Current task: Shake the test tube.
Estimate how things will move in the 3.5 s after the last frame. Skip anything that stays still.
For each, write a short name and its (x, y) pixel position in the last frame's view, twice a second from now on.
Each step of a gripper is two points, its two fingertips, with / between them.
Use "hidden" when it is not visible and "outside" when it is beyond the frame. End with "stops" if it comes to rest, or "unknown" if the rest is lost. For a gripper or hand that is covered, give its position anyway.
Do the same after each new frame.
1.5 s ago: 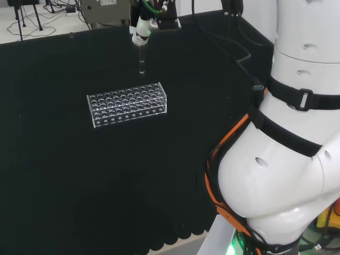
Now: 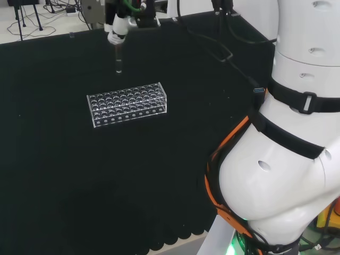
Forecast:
clear test tube: (118, 54) (158, 50) (172, 47) (151, 48) (145, 48) (149, 48) (168, 44) (163, 46)
robot gripper: (115, 41)/(120, 35) (154, 38)/(159, 32) (167, 36)/(172, 30) (147, 36)/(152, 31) (141, 37)/(146, 31) (144, 37)/(150, 31) (163, 33)/(169, 28) (158, 35)/(164, 29)

